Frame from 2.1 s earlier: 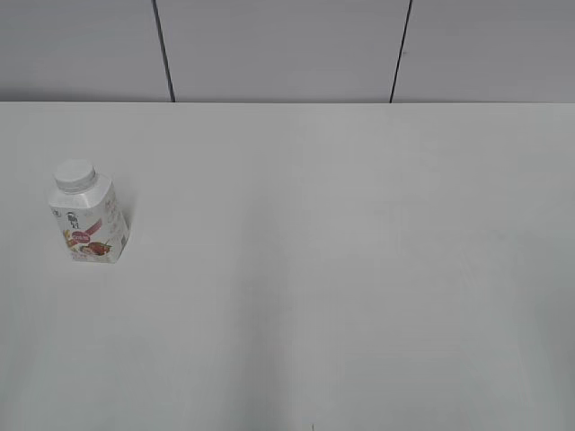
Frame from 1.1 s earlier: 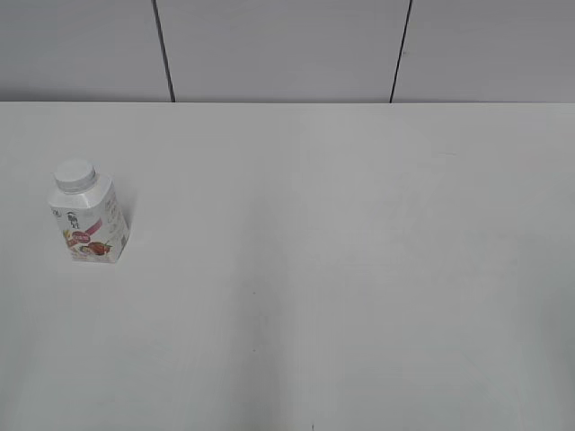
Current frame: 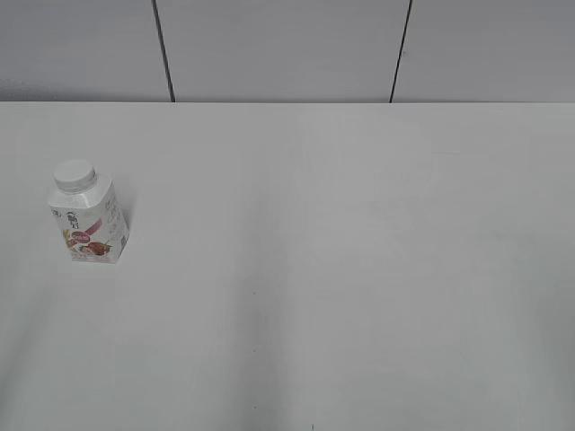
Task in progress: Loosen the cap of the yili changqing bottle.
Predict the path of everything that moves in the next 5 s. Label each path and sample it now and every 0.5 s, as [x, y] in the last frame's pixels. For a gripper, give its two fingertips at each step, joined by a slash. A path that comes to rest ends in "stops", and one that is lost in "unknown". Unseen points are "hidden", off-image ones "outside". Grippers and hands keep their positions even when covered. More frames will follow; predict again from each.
white yogurt bottle: [89, 218] [89, 218] [89, 218] [89, 218] [89, 218] [89, 218] [89, 218] [89, 218] [89, 218] [97, 219] [140, 208]
white bottle cap: [75, 174] [75, 174] [75, 174] [75, 174] [75, 174] [75, 174] [75, 174] [75, 174] [75, 174] [83, 175] [127, 164]
robot's left gripper: outside outside outside outside outside/[3, 135] [32, 168]/[78, 180] [56, 199]/[98, 211] [70, 217]/[109, 230] [76, 196]/[115, 208] [86, 203]/[116, 213] [132, 194]/[156, 213]

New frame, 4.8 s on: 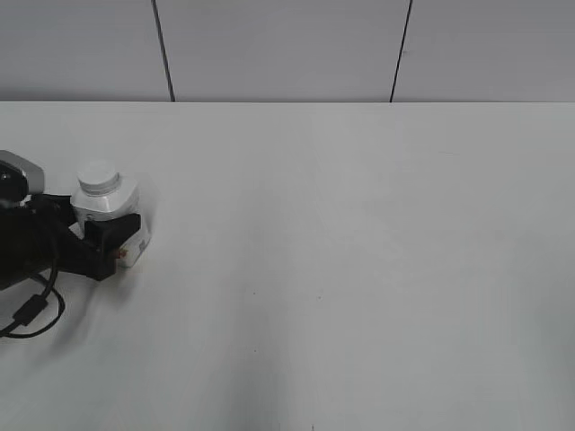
white yogurt bottle: [112, 220] [198, 183] [302, 160] [345, 212] [354, 237] [356, 248] [355, 254] [354, 260] stops
white bottle cap: [98, 176] [188, 140] [291, 111] [341, 163] [353, 191] [356, 204] [357, 211] [357, 219] stops
robot's left gripper: [110, 203]/[136, 219] [205, 165]/[225, 187] [312, 141]/[332, 165] [355, 194]/[374, 220] [361, 220]/[377, 250] [364, 227]/[378, 259] [363, 231]/[377, 263] [360, 243]/[373, 275] stops
robot's right gripper: outside outside outside outside outside outside outside outside [459, 166]/[489, 138] [372, 202]/[405, 180] [347, 201]/[380, 181]

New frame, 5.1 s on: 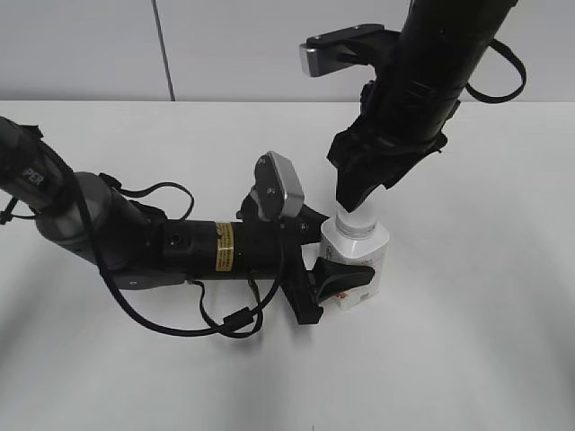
robot's right gripper: [346, 204]/[378, 184] [340, 219]/[370, 198] [345, 227]/[372, 202] [352, 229]/[365, 204] [362, 232]/[348, 203] [357, 234]/[342, 202] [368, 232]/[361, 187] [346, 200]/[389, 177] [334, 220]/[378, 200] [337, 224]/[372, 209] [346, 227]/[368, 207]

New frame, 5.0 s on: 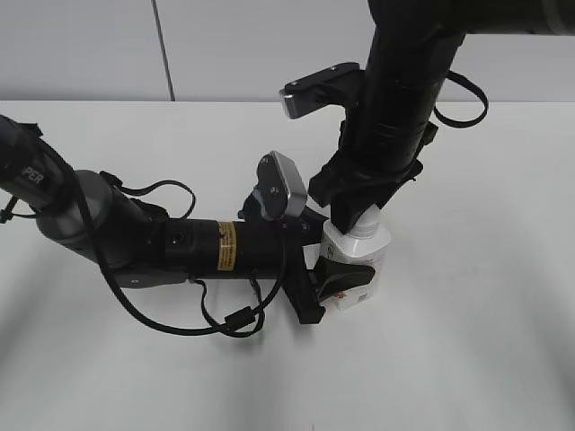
white yogurt bottle: [354, 260] [355, 260] [355, 260] [355, 260] [355, 260] [355, 260] [356, 260] [356, 262] [343, 254] [316, 233] [276, 206]
white bottle cap: [359, 216] [361, 216] [361, 216] [360, 216] [361, 216] [361, 216] [362, 216] [364, 218] [371, 195] [382, 144] [468, 124]
robot's left gripper: [359, 244]/[372, 274] [359, 245]/[372, 275] [359, 245]/[372, 275] [359, 245]/[372, 275] [359, 245]/[372, 275] [359, 245]/[372, 275] [359, 245]/[372, 275] [360, 247]/[372, 277] [360, 248]/[372, 278] [331, 224]/[344, 251] [282, 193]/[296, 214]
robot's right gripper: [344, 226]/[369, 208] [364, 234]/[356, 205] [363, 235]/[356, 202] [375, 202]/[383, 161] [344, 191]/[394, 178] [332, 218]/[380, 208] [341, 225]/[376, 218] [361, 242]/[367, 213] [365, 207]/[353, 178] [348, 160]/[356, 134] [465, 113]/[491, 106]

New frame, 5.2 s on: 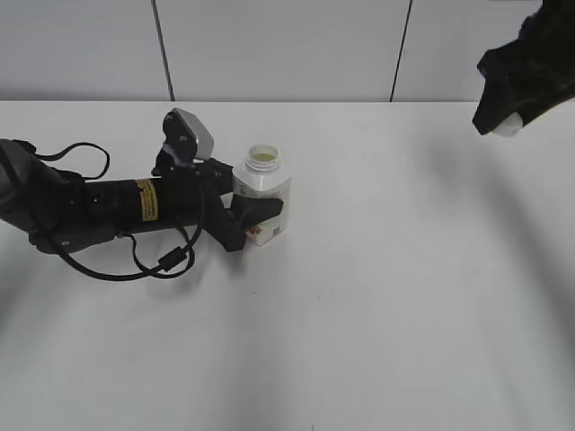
white yogurt bottle: [261, 197] [258, 197] [269, 211] [269, 214] stops
white bottle cap: [505, 121] [480, 208] [471, 230] [462, 237] [456, 241] stops
robot's left gripper: [268, 185]/[282, 205] [265, 185]/[279, 206] [277, 196]/[287, 221] [276, 201]/[286, 225] [274, 197]/[286, 230] [233, 187]/[240, 223] [159, 131]/[175, 169] outside/[38, 98] outside outside/[2, 115] outside
robot's right gripper: [481, 133]/[509, 128] [459, 224]/[489, 224] [453, 230]/[481, 230] [450, 230]/[484, 229] [446, 230]/[487, 230] [446, 233]/[488, 233] [441, 191]/[482, 190] [449, 95]/[491, 91] [503, 70]/[547, 55] [551, 33]/outside outside

